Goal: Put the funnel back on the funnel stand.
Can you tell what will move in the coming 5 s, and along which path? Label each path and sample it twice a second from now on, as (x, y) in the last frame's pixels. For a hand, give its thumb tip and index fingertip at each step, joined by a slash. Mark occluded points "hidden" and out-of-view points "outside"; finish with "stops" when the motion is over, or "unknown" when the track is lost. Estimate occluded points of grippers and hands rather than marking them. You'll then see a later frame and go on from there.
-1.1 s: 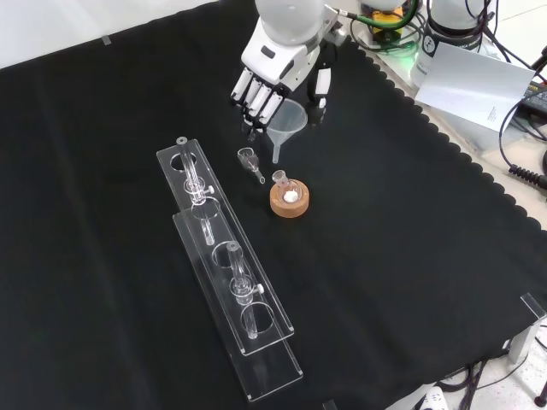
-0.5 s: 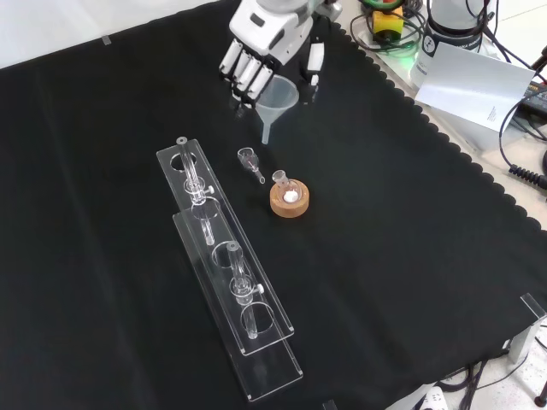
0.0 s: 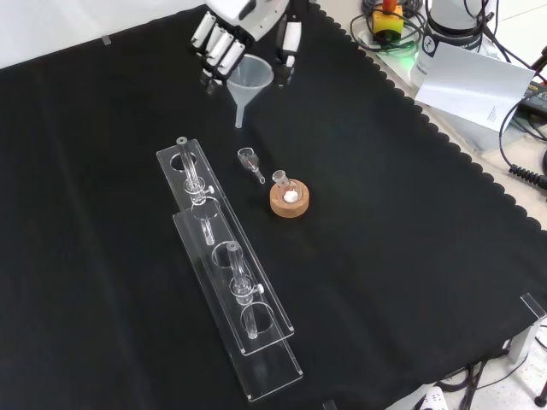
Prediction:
translucent plastic funnel: (248, 80) (221, 80) (201, 87) (191, 94) (185, 103) (182, 107) (179, 117) (179, 123) (179, 130) (178, 137) (179, 148)
white five-fingered robot hand: (282, 84)/(209, 91) (256, 85)/(180, 91) (236, 91)/(159, 99) (227, 97)/(149, 107) (220, 107)/(143, 117) (217, 111)/(141, 121) (214, 120)/(140, 131) (214, 126)/(140, 138) (214, 132)/(139, 145) (213, 138)/(137, 153) (218, 138)/(139, 153)

